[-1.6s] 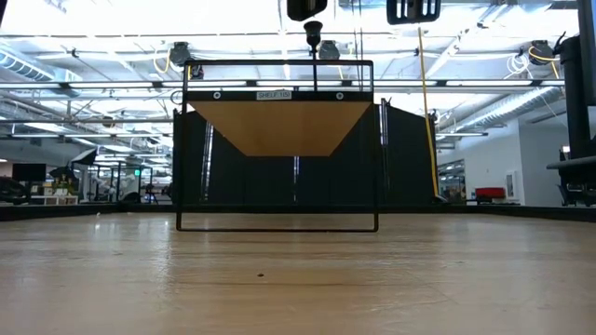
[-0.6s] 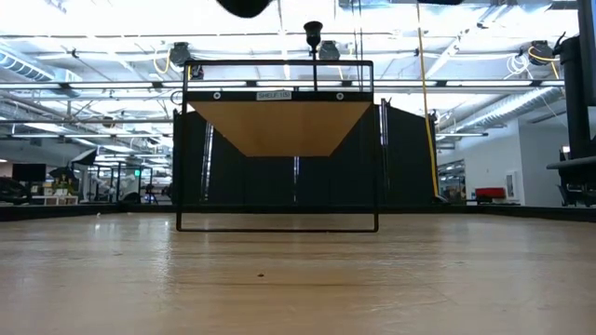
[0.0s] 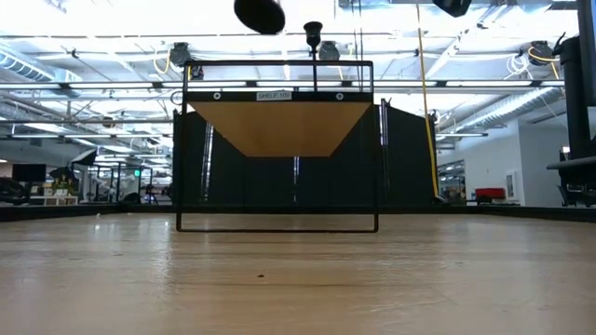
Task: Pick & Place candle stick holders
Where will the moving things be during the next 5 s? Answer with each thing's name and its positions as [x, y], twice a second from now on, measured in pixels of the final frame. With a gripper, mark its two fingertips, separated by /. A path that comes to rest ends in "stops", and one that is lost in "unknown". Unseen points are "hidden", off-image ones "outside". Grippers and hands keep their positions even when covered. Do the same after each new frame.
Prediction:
short black candlestick holder: [260, 9] [261, 22] [263, 35] [262, 44] [261, 51] [259, 58] [261, 62] [264, 65] stops
robot's left gripper: outside outside [280, 3]/[281, 1] [281, 20]/[282, 18] [280, 33]/[282, 31] [275, 39]/[276, 37] [279, 46]/[280, 44] [280, 50]/[282, 48] stops

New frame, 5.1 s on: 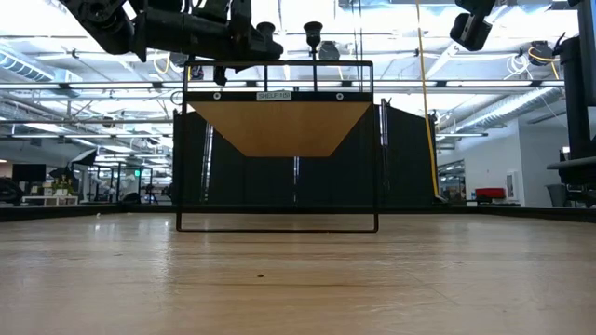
robot's left gripper: [281, 52]/[283, 48] [280, 54]/[284, 46] [276, 47]/[283, 35] [267, 28]/[273, 14] outside [221, 18]/outside [211, 27]/[212, 5] [178, 16]/outside [150, 48]/[137, 25] [145, 54]/[131, 33] [145, 58]/[131, 36]

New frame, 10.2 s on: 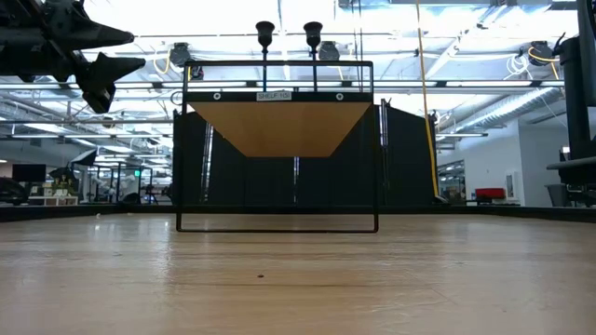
tall black candlestick holder: hidden hidden hidden hidden hidden hidden hidden hidden [372, 7] [351, 18] [331, 28]

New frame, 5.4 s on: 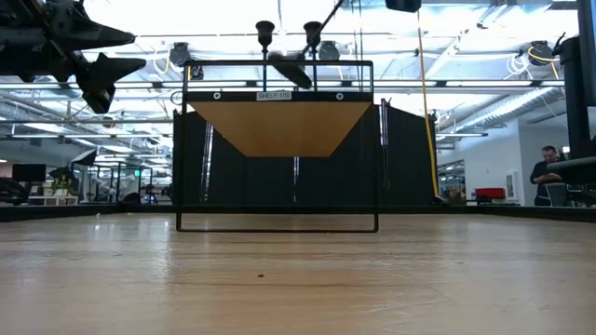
tall black candlestick holder: [315, 36] [316, 41] [317, 46] [318, 48] [320, 50] [321, 50] [323, 48] [306, 47] [301, 48] [296, 48] [295, 49]
robot's right gripper: outside [355, 3]/[355, 3] [356, 4]/[356, 4] [356, 4]/[356, 5] [353, 2]/[354, 4] [354, 2]/[355, 5] outside outside/[318, 2] outside outside outside

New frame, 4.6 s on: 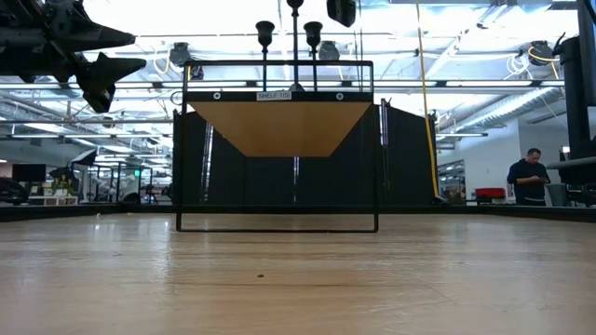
robot's left gripper: [146, 63]/[135, 41] [146, 63]/[135, 41] [146, 63]/[135, 41] [146, 63]/[135, 41] [145, 60]/[132, 39] [145, 62]/[132, 41] [145, 65]/[132, 45] [145, 65]/[132, 44] [145, 64]/[132, 45] [145, 67]/[132, 49] [147, 80]/[135, 66]
robot's right gripper: outside outside outside outside outside [461, 0]/[461, 0] [470, 64]/[470, 64] [470, 91]/[470, 91] [484, 41]/[484, 41] [485, 60]/[485, 60] [476, 70]/[476, 70]

